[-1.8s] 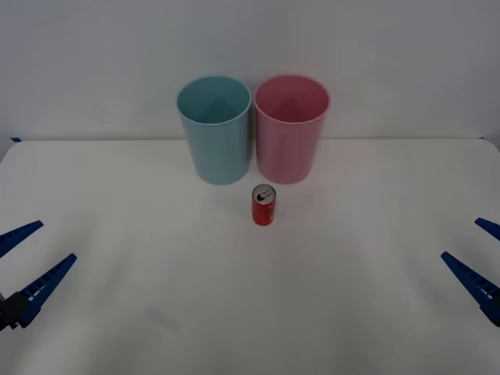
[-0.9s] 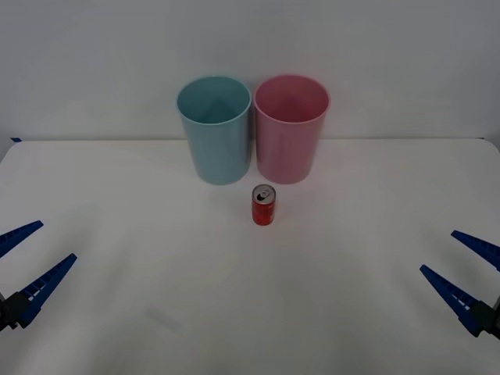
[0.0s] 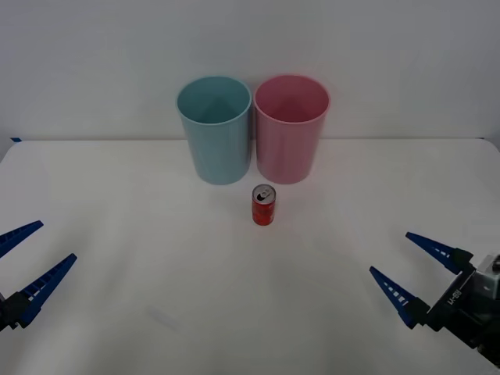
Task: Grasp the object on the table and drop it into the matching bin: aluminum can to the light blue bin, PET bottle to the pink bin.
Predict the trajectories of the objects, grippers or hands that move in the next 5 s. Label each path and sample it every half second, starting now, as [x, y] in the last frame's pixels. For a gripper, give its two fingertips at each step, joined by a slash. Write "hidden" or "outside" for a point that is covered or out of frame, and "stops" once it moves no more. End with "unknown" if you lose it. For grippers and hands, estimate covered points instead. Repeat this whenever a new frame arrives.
red aluminum can: [263, 205] [263, 205] [263, 205] [263, 205] [263, 205] [263, 205] [263, 205] [263, 205] [263, 205] [266, 206] [273, 209]
right gripper: [371, 268]/[407, 234] [343, 258]/[380, 227] [314, 251]/[351, 222] [295, 242]/[332, 215] [277, 233]/[314, 207] [258, 226]/[296, 202] [245, 216]/[283, 195] [241, 211]/[277, 191] [248, 205]/[276, 195] [253, 205]/[279, 197] [259, 207]/[285, 200]

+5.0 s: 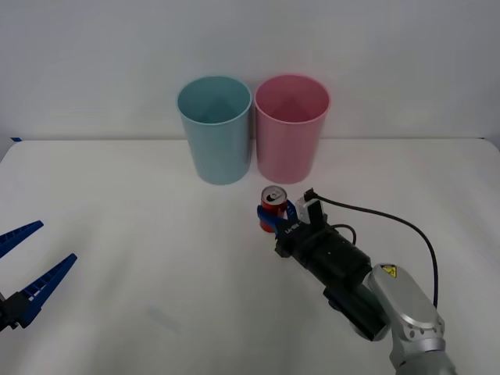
red aluminum can: [273, 209] [274, 190] [275, 171] [274, 148] [255, 109] [225, 76] [211, 57] [209, 54] hidden hidden hidden
right gripper: [259, 207]/[285, 200] [259, 189]/[288, 181] [259, 170]/[291, 161] [256, 147]/[292, 139] [237, 106]/[273, 98] [207, 73]/[240, 65] [195, 53]/[225, 48] [192, 50]/[223, 44] [182, 50]/[223, 39] [177, 51]/[225, 36] [187, 47]/[235, 31]

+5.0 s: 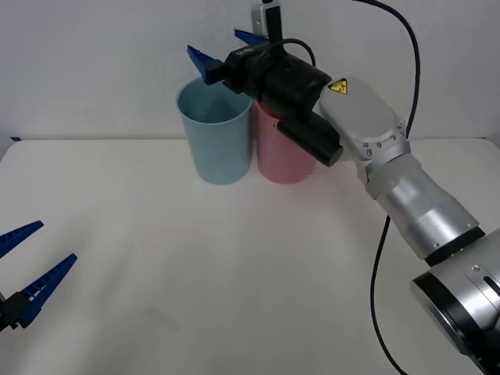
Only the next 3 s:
right gripper: [187, 47]/[235, 31] [223, 78]/[270, 56] [259, 110]/[304, 80] [310, 161]/[352, 124] [364, 209]/[406, 170] [415, 254]/[454, 215] [446, 281]/[484, 245]

